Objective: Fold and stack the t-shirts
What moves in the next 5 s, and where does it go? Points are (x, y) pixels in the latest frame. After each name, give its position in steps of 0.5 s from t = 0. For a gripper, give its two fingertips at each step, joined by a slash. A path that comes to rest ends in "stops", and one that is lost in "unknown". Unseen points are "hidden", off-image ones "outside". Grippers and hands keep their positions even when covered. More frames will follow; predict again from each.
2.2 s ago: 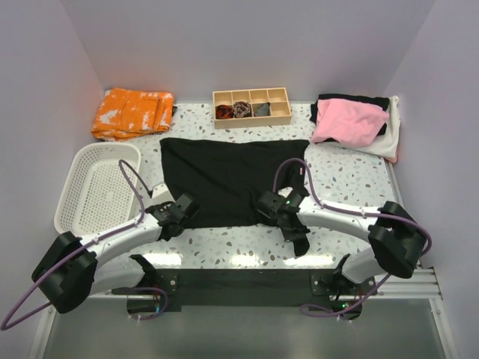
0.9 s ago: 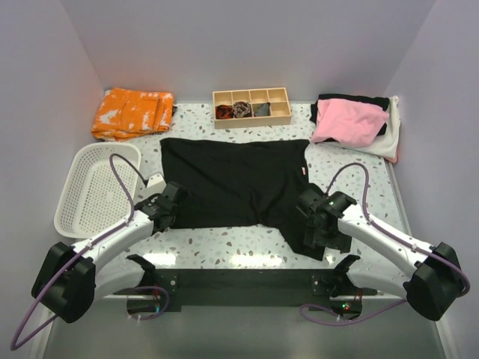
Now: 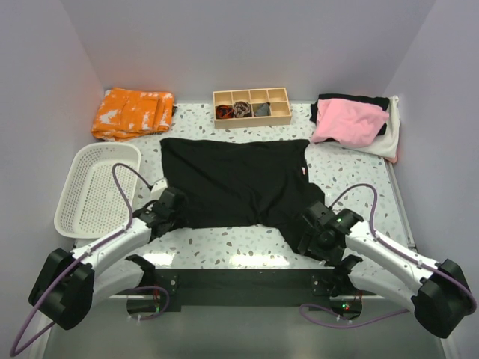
black t-shirt: (242, 188) (242, 188) (242, 188) (238, 183) (234, 174) (234, 174) (235, 183) (235, 185) (235, 185) (236, 183) (241, 167)
robot's left gripper: (177, 222)/(183, 219) (179, 220)/(184, 218) (183, 218)/(183, 218) (179, 211)/(179, 211) (168, 182)/(168, 182) (158, 174)/(158, 174) (180, 206)/(181, 206) (182, 203)/(198, 200) (182, 204)/(197, 201) (184, 184)/(184, 184) (155, 148)/(155, 148)
robot's right gripper: (303, 254)/(324, 264) (308, 252)/(326, 261) (316, 249)/(316, 249) (306, 217)/(306, 217) (314, 184)/(315, 184) (323, 172)/(324, 172) (312, 187)/(313, 187) (307, 190)/(308, 190) (307, 189)/(307, 189) (312, 188)/(312, 188) (333, 166)/(334, 166)

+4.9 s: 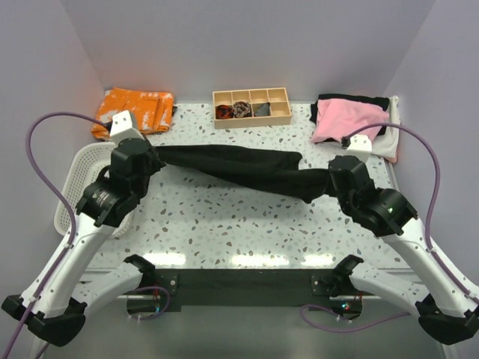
black t-shirt: (243, 170) (220, 146) (233, 155) (240, 161) (243, 140) (243, 107) (239, 151) (239, 181) (238, 193) (239, 197) (239, 197)
robot's left gripper: (154, 149)/(154, 149) (107, 85)/(107, 85) (123, 85)/(123, 85) (119, 91)/(119, 91) (175, 72)/(175, 72) (164, 53)/(164, 53) (160, 132)/(160, 132) (170, 195)/(170, 195) (154, 216)/(176, 211) (164, 182)/(186, 176) (170, 138)/(190, 131)
robot's right gripper: (332, 175)/(332, 175) (357, 113)/(357, 113) (369, 96)/(370, 96) (369, 99)/(370, 99) (327, 66)/(327, 66) (339, 52)/(339, 52) (313, 163)/(314, 163) (301, 217)/(301, 217) (295, 235)/(315, 235) (288, 181)/(311, 184) (291, 136)/(310, 141)

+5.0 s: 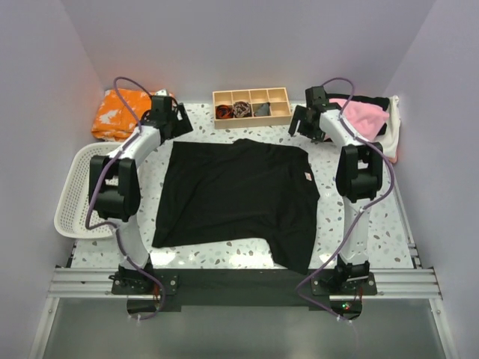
black t-shirt: (239, 197) (239, 197) (239, 197) (239, 197) (238, 202) (238, 205) (238, 205) (238, 205) (239, 202) (243, 189) (245, 184)
robot's left gripper: (169, 136)/(189, 129) (169, 145)/(189, 138) (171, 151)/(186, 146) (178, 151)/(181, 150) (179, 155)/(180, 154) (179, 155)/(181, 154) (179, 155)/(181, 154) (179, 156)/(181, 155) (178, 156)/(179, 155) (172, 151)/(172, 150) (171, 146)/(173, 145)
robot's right gripper: (292, 135)/(311, 141) (288, 137)/(305, 142) (286, 145)/(292, 148) (288, 146)/(289, 146) (261, 199)/(266, 198) (264, 171)/(280, 172) (267, 161)/(280, 164) (261, 155)/(269, 157) (273, 144)/(273, 144) (306, 107)/(307, 107) (307, 108)/(308, 108)

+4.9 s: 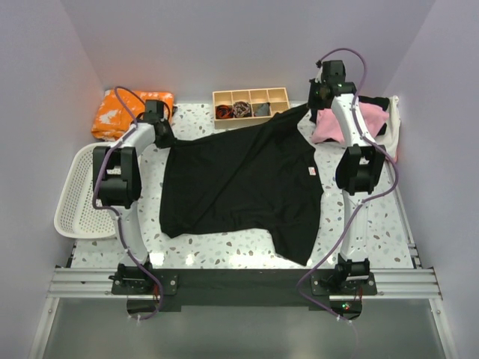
robot's left gripper: (172, 145)/(173, 145) (169, 148)/(180, 144) (172, 158)/(181, 154) (178, 152)/(179, 151) (174, 135)/(174, 135) (164, 131)/(167, 130) (183, 145)/(190, 143) (178, 150)/(189, 147) (183, 148)/(185, 147) (182, 128)/(182, 128) (174, 144)/(185, 140)
robot's right gripper: (308, 106)/(309, 106) (304, 114)/(305, 114) (304, 115)/(305, 115) (303, 119)/(304, 119) (308, 113)/(309, 114) (309, 105)/(310, 105) (308, 107)/(309, 107) stops

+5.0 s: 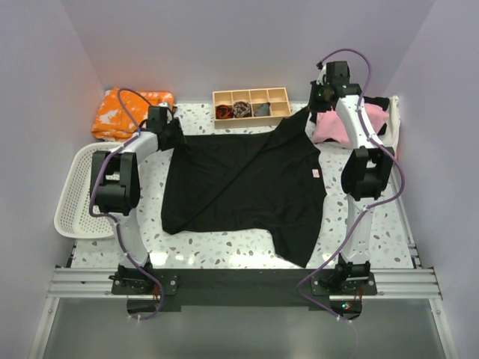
robot's left gripper: (174, 146)/(186, 142) (179, 150)/(188, 148) (184, 146)/(184, 146) (171, 126)/(171, 126) (173, 133)/(173, 133) (167, 139)/(167, 139) (166, 159)/(166, 159) (153, 169)/(168, 164) (183, 145)/(197, 141) (192, 155)/(204, 151) (192, 157)/(204, 154)
robot's right gripper: (308, 110)/(309, 110) (308, 111)/(309, 111) (308, 112)/(309, 112) (309, 120)/(310, 120) (306, 130)/(307, 130) (312, 145)/(312, 146) (315, 169)/(315, 169) (312, 172)/(325, 174) (296, 150)/(306, 154) (300, 153)/(300, 153) (303, 160)/(304, 160)

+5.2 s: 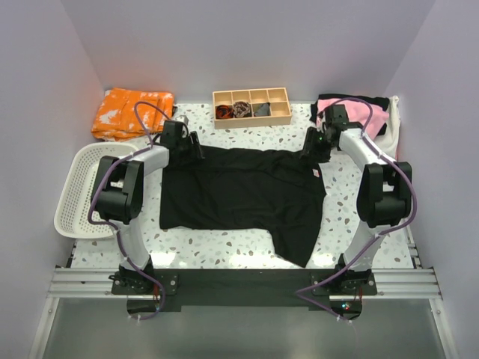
robot's right gripper: (300, 159)/(310, 162) (286, 160)/(298, 163) (274, 155)/(285, 157) (271, 162)/(281, 163) (276, 165)/(279, 166) (279, 175)/(279, 175) (267, 196)/(270, 196) (264, 164)/(280, 164) (273, 170)/(287, 170) (282, 176)/(282, 176) (279, 191)/(281, 192)

